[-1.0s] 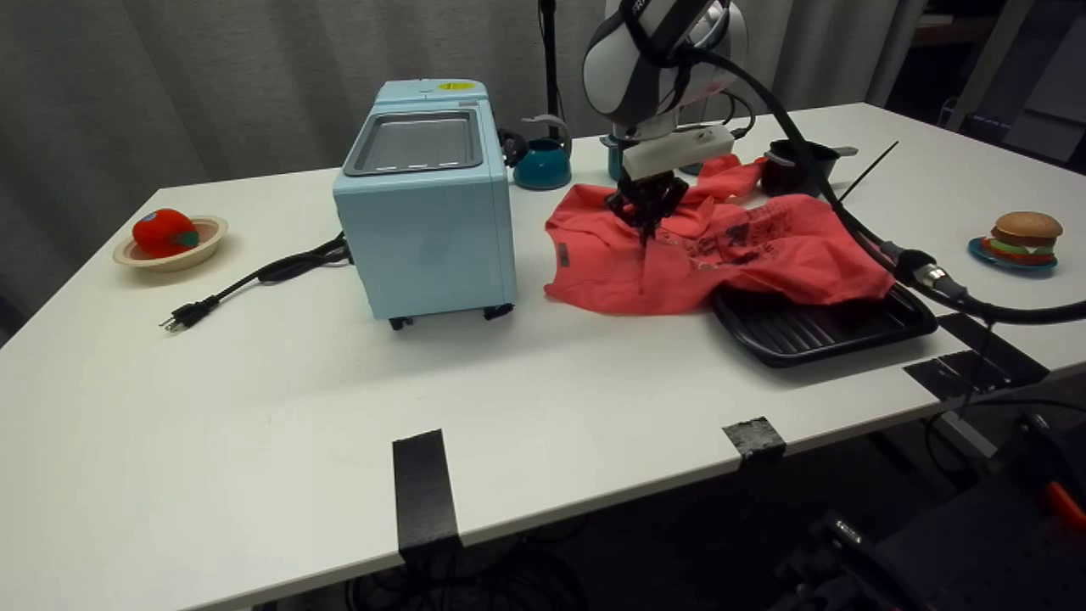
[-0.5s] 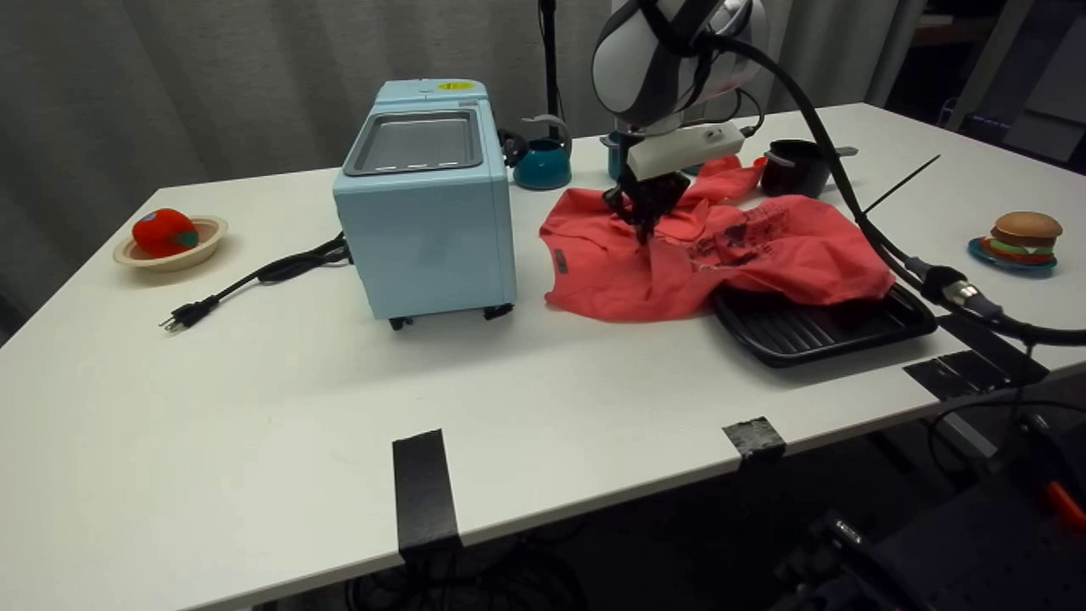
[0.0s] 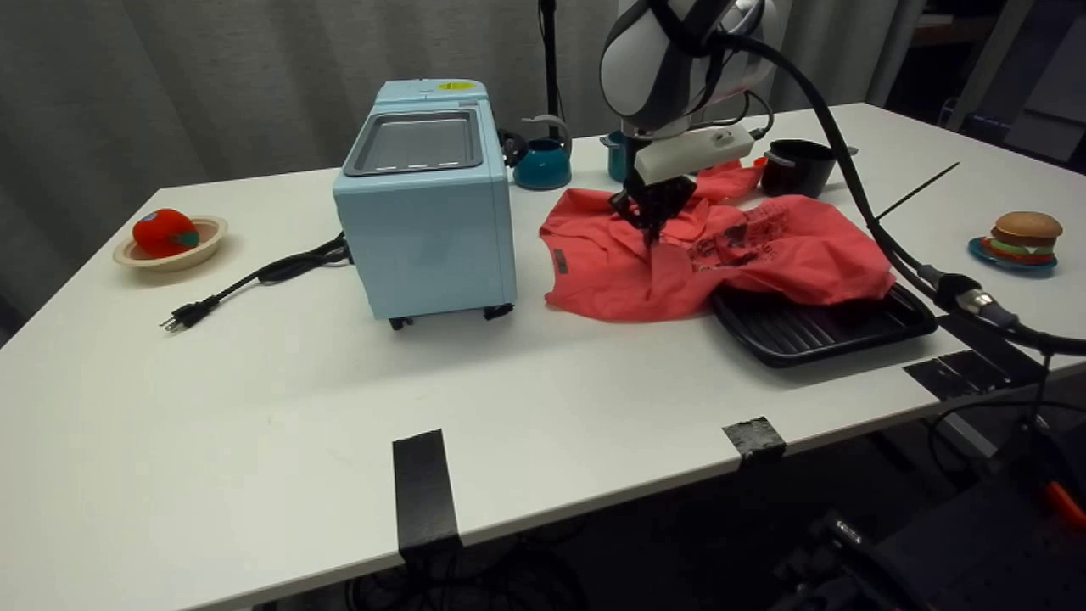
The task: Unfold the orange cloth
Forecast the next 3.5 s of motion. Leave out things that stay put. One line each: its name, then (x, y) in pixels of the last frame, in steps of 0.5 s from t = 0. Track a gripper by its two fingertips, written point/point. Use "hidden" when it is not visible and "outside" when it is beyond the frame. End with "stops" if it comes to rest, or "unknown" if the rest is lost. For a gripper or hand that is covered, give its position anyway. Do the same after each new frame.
orange cloth: (711, 249) (712, 249) (713, 252) (716, 259) (723, 268) stops
gripper: (652, 245)/(650, 245) (653, 246)/(652, 246) (684, 257)/(683, 258) (762, 292)/(761, 293) (857, 274)/(851, 280) (840, 263)/(804, 285) (785, 218)/(729, 238) (771, 173)/(709, 187)

